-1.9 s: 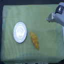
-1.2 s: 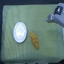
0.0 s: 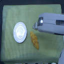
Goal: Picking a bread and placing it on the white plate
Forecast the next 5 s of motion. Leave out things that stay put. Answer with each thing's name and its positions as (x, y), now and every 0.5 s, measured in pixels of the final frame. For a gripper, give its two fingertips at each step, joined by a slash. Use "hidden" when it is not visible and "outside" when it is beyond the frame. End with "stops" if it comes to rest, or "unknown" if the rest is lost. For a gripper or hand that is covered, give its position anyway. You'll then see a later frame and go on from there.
golden oblong bread: (35, 40) (35, 40) (35, 40) (35, 40) (35, 40) (35, 40) (35, 40) (35, 39) (35, 37) (35, 36) (35, 34)
gray robot gripper: (35, 30)/(43, 30) (32, 34)/(40, 33) (29, 37)/(37, 36) (30, 40)/(38, 38) (31, 40)/(39, 39) (31, 40)/(39, 39) (31, 41)/(38, 39) (32, 39)/(38, 38) (32, 37)/(37, 36) (33, 36)/(37, 35) (34, 34)/(38, 33)

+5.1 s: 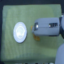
golden oblong bread: (36, 33) (35, 30) (28, 24) (21, 26) (19, 30) (19, 31) (20, 31) stops
gray robot gripper: (34, 33)/(38, 33) (33, 29)/(37, 29) (26, 23)/(30, 23) (19, 25)/(23, 25) (17, 29)/(21, 29) (16, 30)/(21, 29) (16, 30)/(22, 29) (16, 31)/(24, 30) (17, 27)/(25, 27) (20, 22)/(28, 22) (27, 23)/(35, 23)

